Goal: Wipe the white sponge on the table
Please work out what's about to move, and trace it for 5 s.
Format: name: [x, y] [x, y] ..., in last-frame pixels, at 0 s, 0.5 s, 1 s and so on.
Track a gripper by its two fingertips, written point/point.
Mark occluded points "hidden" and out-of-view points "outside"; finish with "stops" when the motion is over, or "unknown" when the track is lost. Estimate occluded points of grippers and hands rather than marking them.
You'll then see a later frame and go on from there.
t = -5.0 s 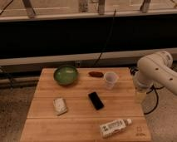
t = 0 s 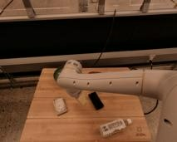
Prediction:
robot's right gripper: [82, 104]/[67, 91] [77, 106]/[60, 95] [75, 106]/[57, 97] [74, 106]/[55, 100] [74, 106]/[54, 103] [73, 108]/[54, 108] [73, 109]/[53, 111] [71, 111]/[52, 114] [72, 112]/[54, 116] [75, 112]/[58, 115] [77, 112]/[58, 115]

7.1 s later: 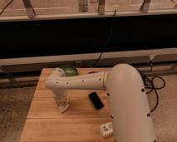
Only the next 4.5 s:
white sponge: [62, 105] [68, 105] [72, 106] [74, 108] [73, 110] [77, 110] [79, 110] [77, 109] stops
robot's right gripper: [63, 105]/[62, 105] [68, 104]/[67, 104] [75, 104]/[74, 105] [73, 108]/[72, 108] [74, 110]/[73, 110] [77, 110]/[76, 110] [80, 109]/[79, 109] [79, 107]/[77, 108] [78, 109]/[76, 109] [78, 109]/[77, 109]

